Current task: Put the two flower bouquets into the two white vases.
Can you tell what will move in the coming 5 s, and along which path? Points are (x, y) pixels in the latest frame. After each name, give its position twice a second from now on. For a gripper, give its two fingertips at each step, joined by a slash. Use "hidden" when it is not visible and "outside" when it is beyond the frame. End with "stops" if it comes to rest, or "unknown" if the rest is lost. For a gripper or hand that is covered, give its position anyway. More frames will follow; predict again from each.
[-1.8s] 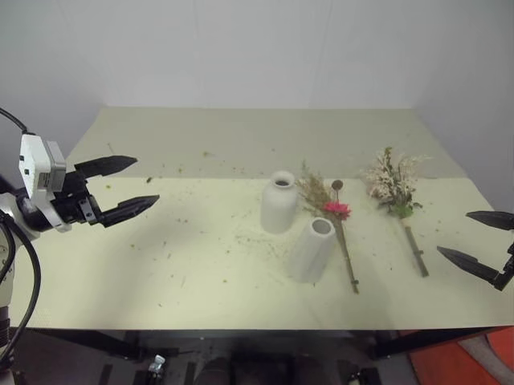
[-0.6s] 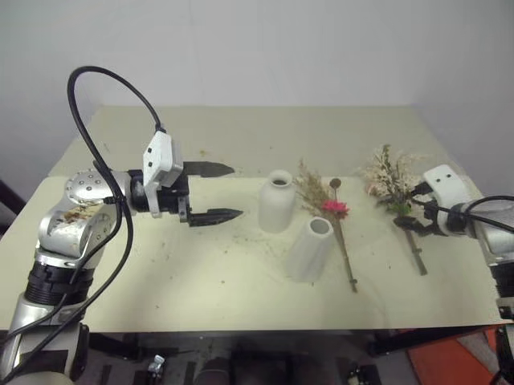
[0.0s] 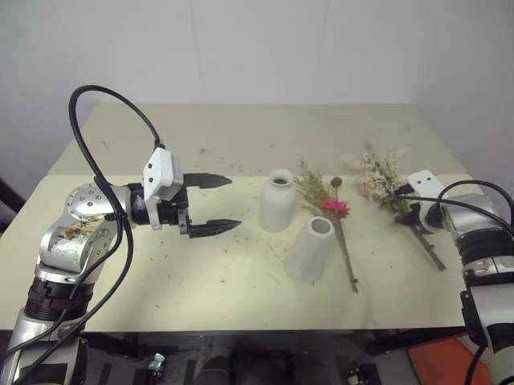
pale pink rose bouquet: (397, 201) (439, 68) (353, 42) (321, 24) (296, 52) (295, 64) (285, 87) (289, 92) (309, 113) (315, 127) (311, 127)
left gripper: (233, 181)/(242, 222) (206, 158)/(222, 198) (192, 165)/(208, 201) (181, 175)/(201, 209) (174, 176)/(194, 209) (171, 178)/(192, 211) (170, 178)/(191, 211) (169, 179)/(189, 211) (168, 177)/(189, 209) (168, 176)/(190, 207) (174, 177)/(193, 212)
right gripper: (389, 207)/(395, 218) (426, 107)/(422, 111) (333, 79)/(326, 80) (301, 45)/(295, 46) (277, 95)/(271, 96) (275, 107)/(269, 110) (267, 132)/(262, 136) (271, 139)/(262, 156) (283, 158)/(270, 183) (298, 163)/(284, 188) (332, 167)/(318, 192)

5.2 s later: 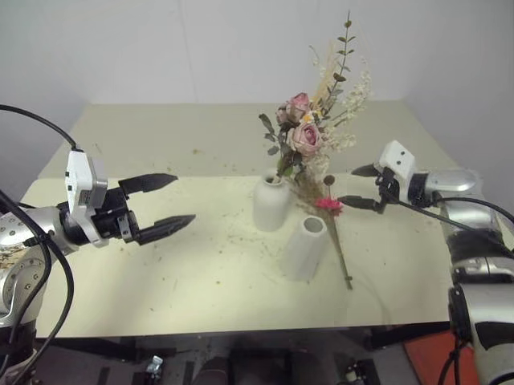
dried grass bouquet with magenta flower: (324, 213) (324, 213) (324, 213) (333, 217) (402, 151) (413, 96) (377, 87) (358, 99) (349, 112) (338, 132) (329, 152)
left gripper: (178, 177)/(196, 215) (197, 190)/(210, 228) (201, 193)/(214, 230) (192, 192)/(208, 229) (189, 185)/(203, 221) (191, 196)/(202, 235) (192, 207)/(199, 247) (188, 205)/(196, 245) (185, 204)/(195, 244) stops
right gripper: (351, 172)/(337, 199) (380, 194)/(356, 221) (336, 207)/(326, 237) (337, 222)/(337, 234) (404, 166)/(399, 171) (394, 138)/(388, 140) (338, 132)/(332, 132) (321, 148)/(315, 150) (316, 165)/(310, 168) (314, 184)/(304, 192) (316, 198)/(298, 219)

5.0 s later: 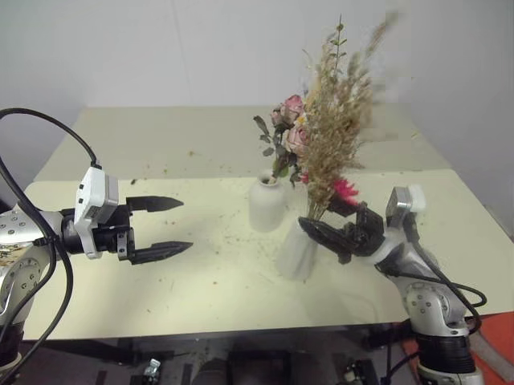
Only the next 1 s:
dried grass bouquet with magenta flower: (329, 152) (310, 170) (310, 170)
left gripper: (184, 203)/(194, 243) (181, 203)/(192, 242) (157, 201)/(173, 240)
right gripper: (316, 198)/(298, 219) (329, 205)/(319, 237) (443, 187)/(425, 218)

